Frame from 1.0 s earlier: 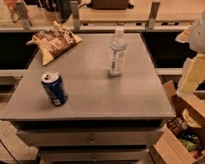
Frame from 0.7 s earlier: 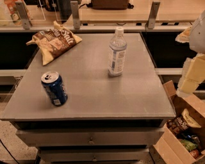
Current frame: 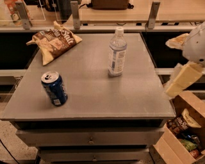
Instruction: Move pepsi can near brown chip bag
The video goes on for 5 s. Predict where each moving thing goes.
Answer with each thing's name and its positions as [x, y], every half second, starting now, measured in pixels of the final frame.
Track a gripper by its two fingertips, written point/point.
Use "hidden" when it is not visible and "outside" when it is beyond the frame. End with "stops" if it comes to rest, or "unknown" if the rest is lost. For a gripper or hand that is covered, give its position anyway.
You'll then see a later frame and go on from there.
robot gripper: [166, 96]/[167, 44] [129, 101]/[133, 47] [89, 108]/[95, 50] [84, 109]/[92, 53] [80, 110]/[88, 56] [74, 111]/[84, 60] [68, 111]/[78, 63] [59, 109]/[70, 66] [48, 105]/[59, 68] [44, 94]/[51, 72] [44, 93]/[51, 72]

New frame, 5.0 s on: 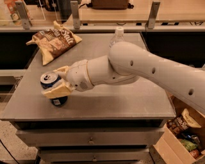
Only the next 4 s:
blue pepsi can: [54, 89] [48, 79] [40, 64] [47, 57] [54, 52] [54, 50] [55, 51] [52, 54] [51, 56]
clear plastic water bottle: [117, 54] [117, 54] [117, 54] [117, 54] [117, 54] [119, 52] [121, 50] [127, 51] hidden
robot gripper: [44, 93]/[51, 72] [37, 84]/[45, 63] [28, 70]/[37, 48] [35, 59]/[45, 41] [43, 53]/[52, 38] [43, 50]/[52, 36] [44, 50]/[53, 38] [41, 57]/[52, 40] [37, 69]/[53, 39]

